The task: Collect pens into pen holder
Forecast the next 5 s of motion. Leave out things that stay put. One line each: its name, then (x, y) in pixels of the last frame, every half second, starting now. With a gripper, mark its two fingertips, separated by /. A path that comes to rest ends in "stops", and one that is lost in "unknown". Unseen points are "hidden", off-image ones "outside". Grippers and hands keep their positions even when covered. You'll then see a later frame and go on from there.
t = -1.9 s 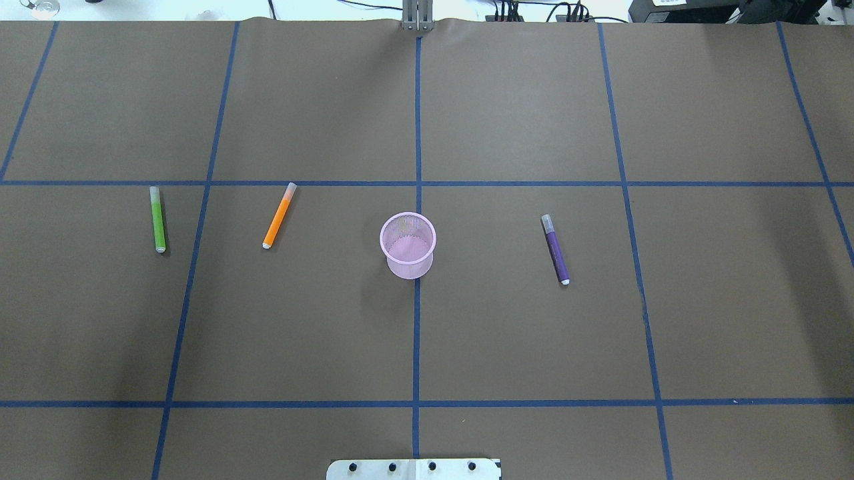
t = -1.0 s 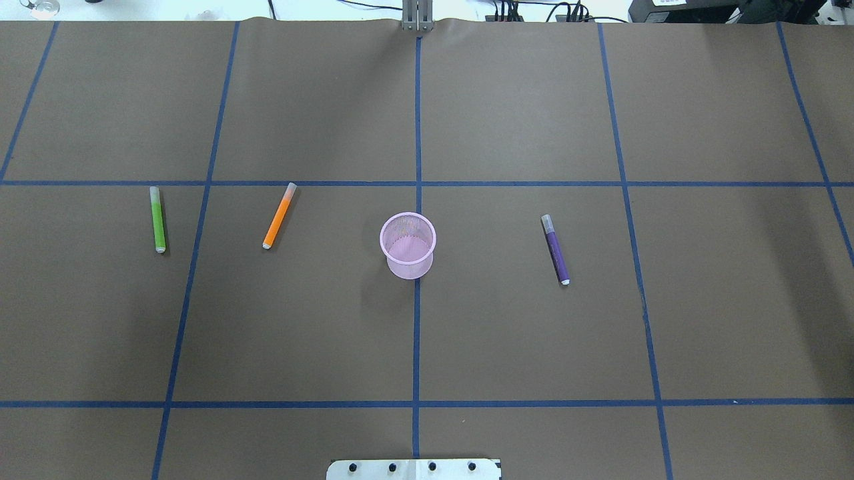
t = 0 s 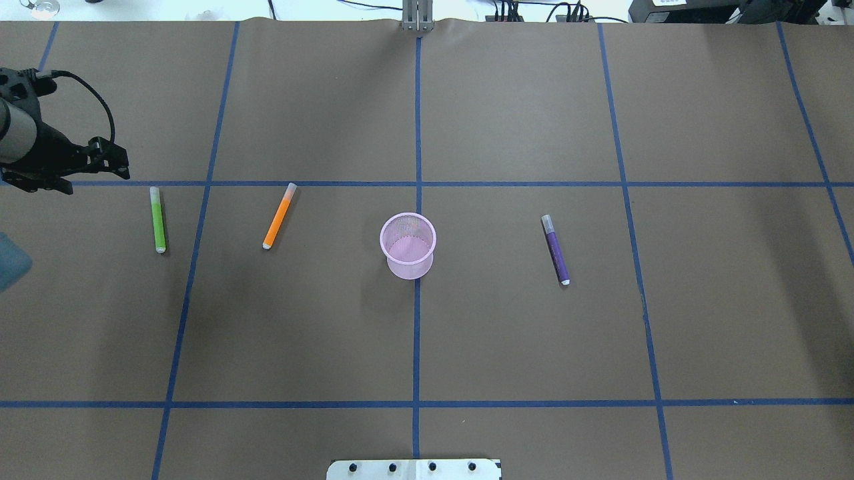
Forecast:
robot's left gripper: (94, 193)/(145, 181) (120, 202)/(169, 192) (138, 200)/(179, 192) (141, 203)/(174, 197) (144, 204)/(171, 199) (146, 204)/(168, 200) (149, 205)/(164, 202) stops

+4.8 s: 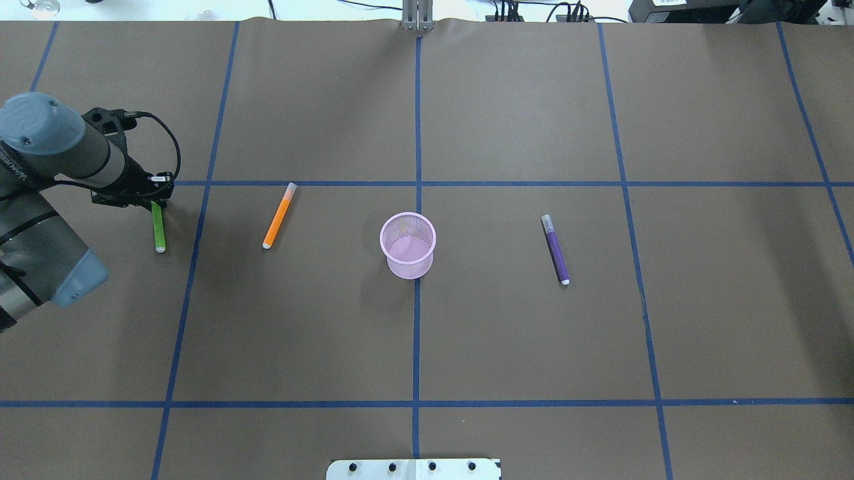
green pen: (157, 220) (161, 205) (165, 191) (204, 160) (253, 124) (293, 87) (312, 74) (323, 84) stops
robot's left gripper: (151, 208)/(164, 205) (156, 208)/(165, 206) (162, 182)/(171, 180) (187, 104)/(196, 100) (251, 87)/(260, 82) (288, 62)/(296, 57) (297, 55)/(306, 50) (307, 66)/(316, 61) stops

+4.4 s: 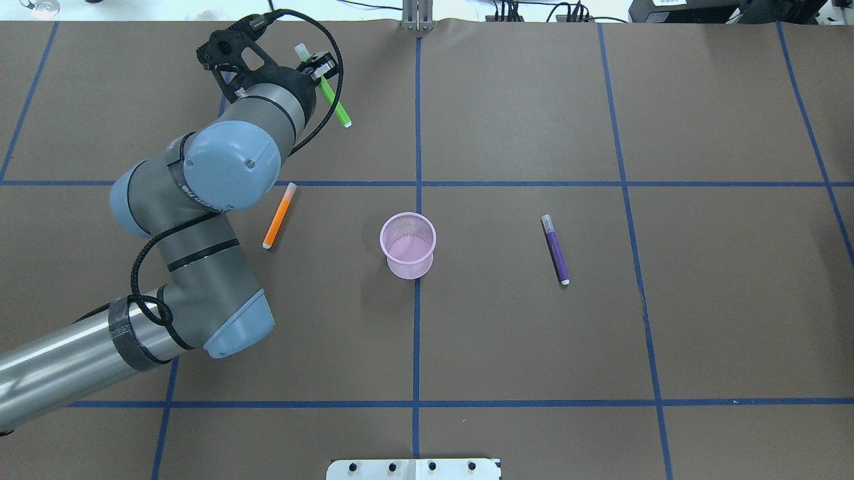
green pen: (324, 85) (326, 87) (327, 89) (337, 104) (372, 157) (398, 194) (402, 196) (407, 209) (410, 231) (408, 236) (407, 239)
yellow pen: hidden hidden hidden hidden hidden hidden hidden (848, 147) (821, 130) (753, 94) (674, 82)
robot's left gripper: (308, 67)/(316, 61) (308, 68)/(317, 63) (308, 66)/(318, 61) (336, 105)/(346, 101) (373, 144)/(384, 143) (389, 170)/(400, 170) (398, 173)/(408, 173) (406, 194)/(416, 195) (403, 201)/(424, 202) (393, 194)/(447, 198) (346, 173)/(399, 171)
robot's right gripper: outside outside outside outside outside outside (846, 155)/(853, 153) (832, 147)/(839, 144) (822, 133)/(828, 131) (755, 89)/(763, 87) (664, 65)/(672, 62)

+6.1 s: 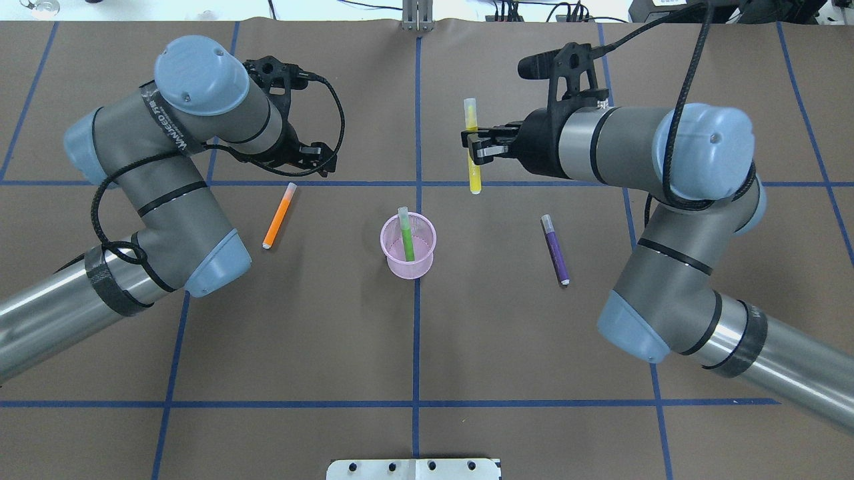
orange pen: (279, 216) (279, 216) (279, 216) (279, 216) (279, 216) (279, 216) (279, 216) (280, 209) (260, 165) (246, 143) (240, 127)
yellow pen: (472, 147) (439, 166) (430, 176) (421, 186) (420, 188) (420, 188) (420, 188) (420, 188) (412, 193) (407, 211) (411, 236)
robot's left gripper: (271, 169)/(320, 176) (256, 174)/(302, 185) (255, 180)/(299, 191) (263, 189)/(299, 197) (268, 197)/(299, 204) (273, 200)/(300, 207) (283, 202)/(295, 205) (286, 193)/(293, 195) (258, 143)/(266, 145) (249, 133)/(257, 134) (243, 116)/(251, 117)
robot's right gripper: (450, 144)/(459, 141) (427, 160)/(435, 157) (413, 173)/(421, 170) (410, 180)/(418, 176) (410, 181)/(418, 178) (411, 181)/(419, 178) (411, 181)/(419, 178) (410, 181)/(418, 177) (401, 184)/(410, 181) (394, 201)/(402, 197) (391, 205)/(408, 199)

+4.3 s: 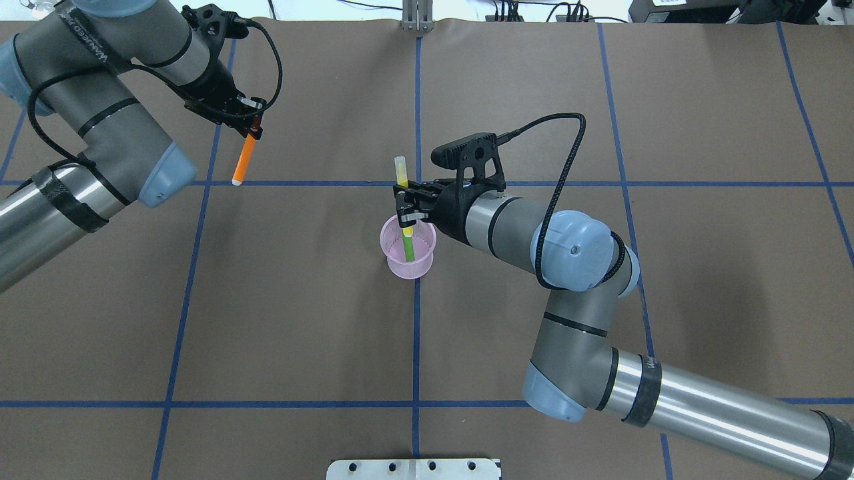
orange pen: (248, 148) (243, 136) (234, 101) (205, 66) (212, 56) (325, 130) (375, 162) (388, 173) stops
yellow pen: (404, 197) (409, 225) (410, 236) stops
robot's left gripper: (251, 135)/(259, 136) (247, 128)/(255, 129) (238, 91)/(247, 93) (205, 44)/(215, 45) (233, 41)/(241, 40) (332, 117)/(340, 116) (375, 146)/(383, 146) (381, 154)/(390, 154) stops
robot's right gripper: (394, 191)/(402, 188) (394, 205)/(404, 201) (385, 203)/(421, 192) (430, 183)/(484, 180) (512, 177)/(566, 185) (547, 192)/(600, 202) (532, 212)/(581, 216) (527, 225)/(575, 227) (532, 233)/(578, 234) (534, 243)/(573, 242) (541, 246)/(568, 245)

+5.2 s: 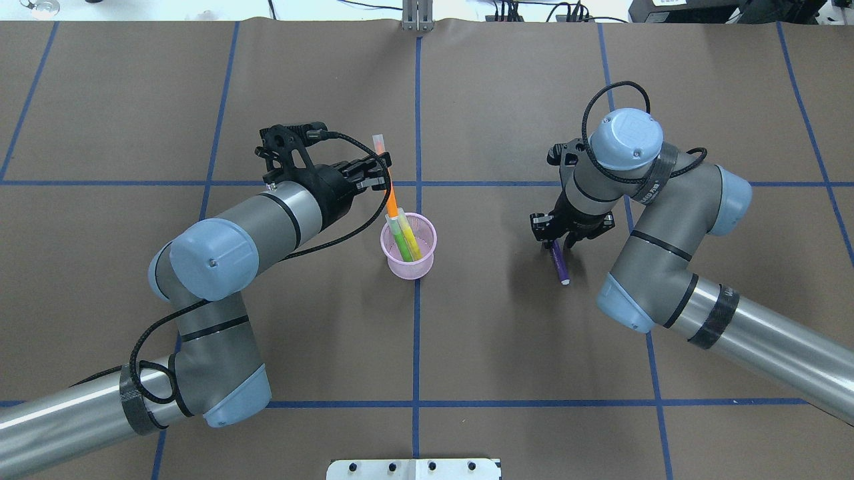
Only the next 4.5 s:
orange pen: (387, 179) (387, 179) (387, 179) (392, 181) (400, 185) (409, 189) (414, 195) (412, 198) (411, 203) (420, 226)
purple pen: (555, 249) (558, 249) (563, 234) (566, 221) (568, 217) (569, 214) (570, 207) (568, 205) (568, 204) (568, 198)
robot's left gripper: (380, 158)/(388, 158) (379, 158)/(388, 158) (380, 158)/(388, 158) (386, 156)/(394, 156) (396, 168)/(405, 168) (407, 172)/(415, 172) (408, 178)/(416, 178) (407, 180)/(415, 180) (407, 186)/(415, 186) (399, 185)/(436, 186)
robot's right gripper: (543, 247)/(566, 246) (550, 247)/(560, 246) (555, 228)/(564, 228) (557, 216)/(566, 216) (559, 213)/(568, 214) (561, 210)/(570, 211) (560, 206)/(570, 206) (559, 203)/(568, 203) stops

